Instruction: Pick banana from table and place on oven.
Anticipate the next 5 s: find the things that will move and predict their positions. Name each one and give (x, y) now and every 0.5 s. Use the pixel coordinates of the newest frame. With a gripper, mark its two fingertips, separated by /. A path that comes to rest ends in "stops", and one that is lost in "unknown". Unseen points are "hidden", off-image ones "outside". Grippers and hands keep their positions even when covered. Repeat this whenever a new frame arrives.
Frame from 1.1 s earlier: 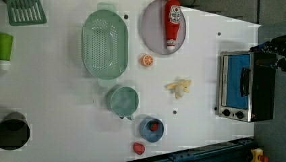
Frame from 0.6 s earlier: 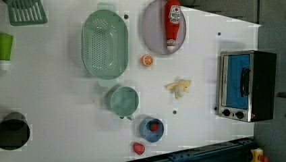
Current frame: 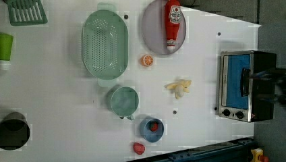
peeled toy banana: (179, 88) (179, 88) (179, 88) (179, 88) (179, 88) (186, 87) (234, 83) (279, 77) (277, 85) (269, 91) (266, 91)
black robot gripper: (250, 77)/(257, 96) (214, 79)/(224, 95) (184, 81)/(196, 94) (176, 84)/(186, 95) (178, 85)/(183, 90) (185, 85)/(191, 89) (203, 86)/(210, 90) outside outside (271, 88)/(277, 93) (275, 81)/(282, 94)

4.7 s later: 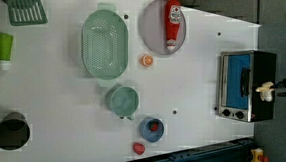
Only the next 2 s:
black robot gripper: (270, 87)/(277, 94) (279, 77)/(285, 94) outside (274, 68)/(283, 88) (249, 69)/(265, 90)

